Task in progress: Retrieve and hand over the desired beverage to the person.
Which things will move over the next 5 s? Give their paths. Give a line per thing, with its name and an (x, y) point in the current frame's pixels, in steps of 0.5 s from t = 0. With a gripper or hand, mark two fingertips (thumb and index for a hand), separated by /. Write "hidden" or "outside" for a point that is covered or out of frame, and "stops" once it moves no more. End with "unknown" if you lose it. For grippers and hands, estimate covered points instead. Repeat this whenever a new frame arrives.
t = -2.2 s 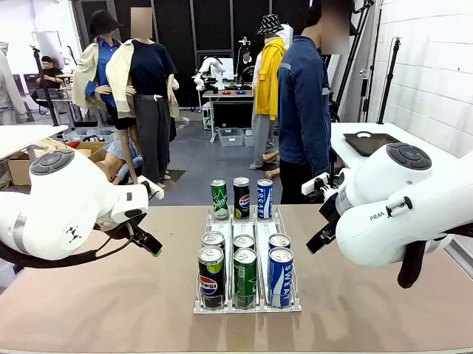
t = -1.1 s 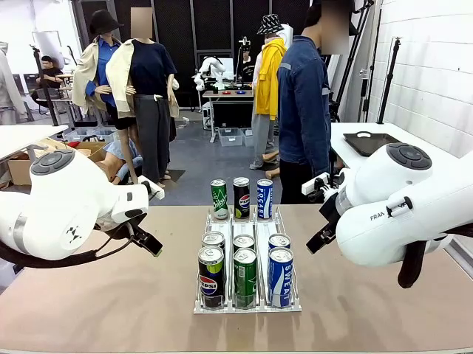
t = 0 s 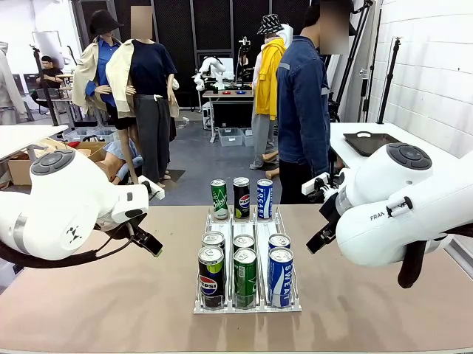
black tray: (375, 145) (375, 145) (375, 145) (375, 145) (375, 145) (375, 145) (373, 144) (368, 137) (348, 131) (310, 136) (272, 145)
hand on the left: outside outside outside outside outside (384, 139)/(387, 148) (394, 140)/(394, 151) (382, 131)/(381, 145) (338, 121)/(336, 138) (282, 123)/(275, 143) (239, 130)/(228, 150)
hand on the right: outside outside outside outside outside (341, 120)/(345, 127) outside (366, 116)/(366, 125) (360, 109)/(361, 122) (337, 114)/(341, 131) (306, 122)/(314, 143)
robot's left gripper: (157, 253)/(134, 239) (157, 253)/(134, 239) (157, 253)/(134, 239) (155, 249)/(131, 235) (166, 219)/(141, 213) (151, 184)/(132, 191) (100, 143)/(91, 157) (62, 145)/(59, 164) (62, 166)/(59, 183) stops
robot's right gripper: (334, 233)/(311, 249) (334, 233)/(311, 249) (334, 233)/(311, 249) (333, 230)/(309, 245) (342, 213)/(319, 225) (356, 183)/(339, 183) (381, 163)/(373, 151) (406, 158)/(405, 141) (407, 170)/(408, 154) stops

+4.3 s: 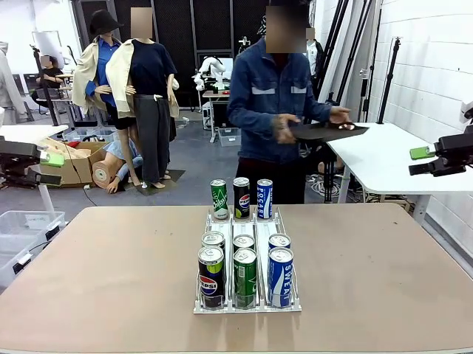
black tray: (326, 133) (287, 142) (248, 150) (243, 157) (239, 159) (240, 160) (240, 161) (242, 162) (245, 164) (243, 165) (241, 167)
hand on the left: (299, 120)/(294, 141) (256, 127)/(247, 147) (214, 134)/(200, 153) (208, 140)/(195, 160) (203, 142)/(191, 162) (204, 143)/(191, 163) (204, 144)/(192, 164) (205, 146)/(193, 166) (205, 151)/(192, 169) (201, 159)/(193, 169) (197, 165)/(192, 171)
hand on the right: (350, 111)/(353, 126) (319, 119)/(325, 138) (287, 128)/(297, 150) (281, 133)/(293, 155) (277, 135)/(290, 157) (279, 140)/(290, 158) (281, 146)/(290, 158) (283, 153)/(291, 160) (288, 160)/(294, 165) (287, 161)/(292, 167) (279, 167)/(287, 175)

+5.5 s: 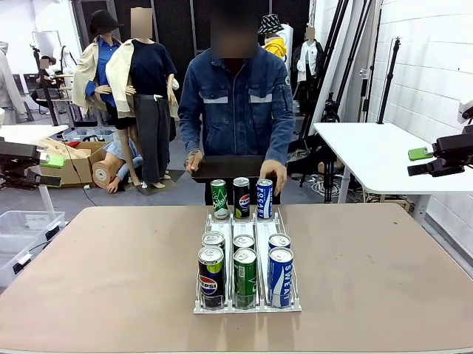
blue Pocari Sweat can: (265, 199) (265, 199) (269, 177) (275, 148) (276, 133) (275, 135) (274, 136) (273, 136) (271, 154) (268, 176) (266, 198)
hand on the right: (261, 181)/(276, 194) (258, 186)/(275, 196) (261, 168)/(279, 176) (267, 142)/(285, 147) (267, 130)/(285, 132) (267, 132)/(286, 135) (265, 133)/(284, 136) (264, 132)/(283, 135) (262, 148)/(281, 152) (261, 167)/(278, 173) (259, 187)/(276, 194)

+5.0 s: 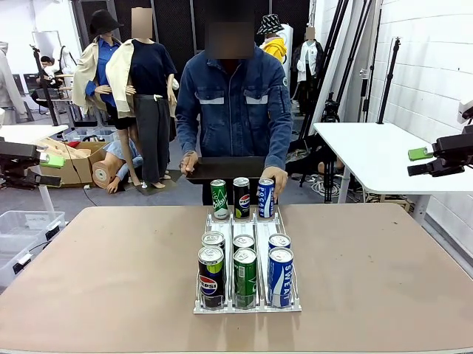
black tray: (233, 170) (233, 171) (233, 171) (235, 171) (240, 170) stops
hand on the right: (259, 187)/(276, 194) (267, 177)/(279, 185) (275, 167)/(283, 177) (281, 161)/(285, 172) (285, 161)/(289, 171) (287, 161)/(290, 171) (287, 161)/(292, 171) outside outside outside outside
robot's right gripper: (408, 172)/(409, 156) (407, 171)/(408, 156) (394, 168)/(394, 153) (371, 172)/(364, 160) (346, 186)/(329, 181) (331, 203)/(303, 203) (315, 219)/(281, 222) (301, 233)/(265, 237) (301, 243)/(265, 248) (300, 245)/(265, 250) (301, 252)/(266, 258)

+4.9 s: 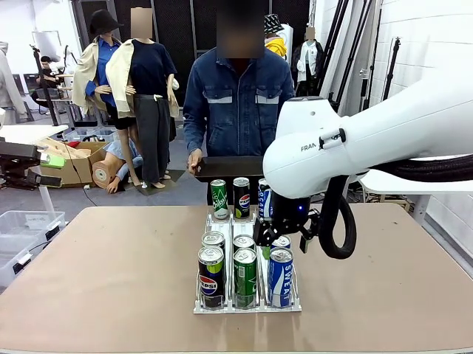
blue Pocari Sweat can: (280, 277) (280, 277) (280, 277) (280, 277) (281, 277) (281, 277) (282, 277) (282, 277) (282, 277) (284, 272) (287, 263)
robot's right gripper: (301, 250)/(266, 256) (300, 257)/(264, 263) (299, 257)/(264, 262) (299, 257)/(264, 262) (300, 259)/(265, 265) (300, 262)/(267, 267) (292, 265)/(270, 269) (291, 264)/(270, 269) (291, 264)/(270, 269) (291, 264)/(270, 269) (292, 259)/(271, 264)

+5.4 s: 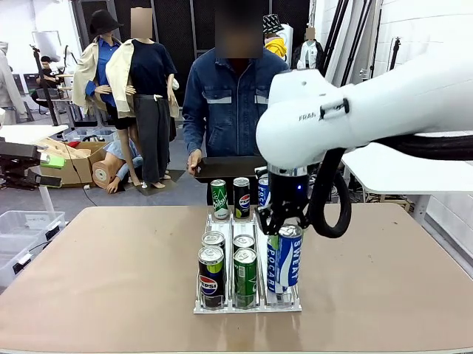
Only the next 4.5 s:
black tray: (243, 169) (243, 169) (243, 169) (243, 169) (243, 169) (243, 168) (241, 166) (242, 159) (247, 161) (245, 190)
blue Pocari Sweat can: (289, 255) (322, 232) (355, 211) (404, 199) (413, 201) stops
blue Pocari Sweat can: (279, 265) (280, 272) (282, 277) stops
hand on the left: (194, 166)/(194, 174) (195, 166)/(194, 174) (195, 166)/(194, 174) (195, 166)/(194, 174) (195, 165)/(194, 174) (195, 165)/(193, 174) (194, 163)/(191, 171) (190, 156)/(187, 164) (183, 157)/(180, 167) (172, 187)/(168, 195)
hand on the right: outside outside (290, 161)/(293, 170) (290, 161)/(293, 170) (290, 161)/(293, 170) (290, 161)/(292, 170) (288, 159)/(290, 167) (293, 151)/(297, 160) (309, 150)/(315, 162) (317, 178)/(322, 188)
robot's right gripper: (297, 242)/(275, 246) (326, 210)/(303, 215) (362, 197)/(341, 202) (413, 186)/(393, 189) (424, 188)/(403, 191) stops

